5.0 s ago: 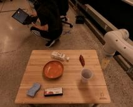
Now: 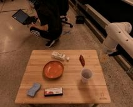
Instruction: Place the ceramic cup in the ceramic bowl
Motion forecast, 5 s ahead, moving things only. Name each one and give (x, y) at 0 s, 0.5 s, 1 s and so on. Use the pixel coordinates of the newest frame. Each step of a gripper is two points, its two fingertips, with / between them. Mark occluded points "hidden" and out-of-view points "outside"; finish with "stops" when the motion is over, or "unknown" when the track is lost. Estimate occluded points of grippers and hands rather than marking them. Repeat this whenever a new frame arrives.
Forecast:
robot gripper: (102, 62)/(100, 60) (102, 62)/(100, 60) (103, 62)/(101, 60) (103, 62)/(101, 60) (104, 61)/(102, 59) (104, 61)/(102, 59) (105, 61)/(103, 59) (105, 61)/(103, 59) (106, 61)/(103, 59) (106, 61)/(104, 59) (107, 60)/(104, 58)

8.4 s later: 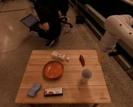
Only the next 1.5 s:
robot gripper: (101, 62)/(99, 60) (100, 69)/(99, 67) (94, 72)/(93, 70) (90, 76)/(89, 73)

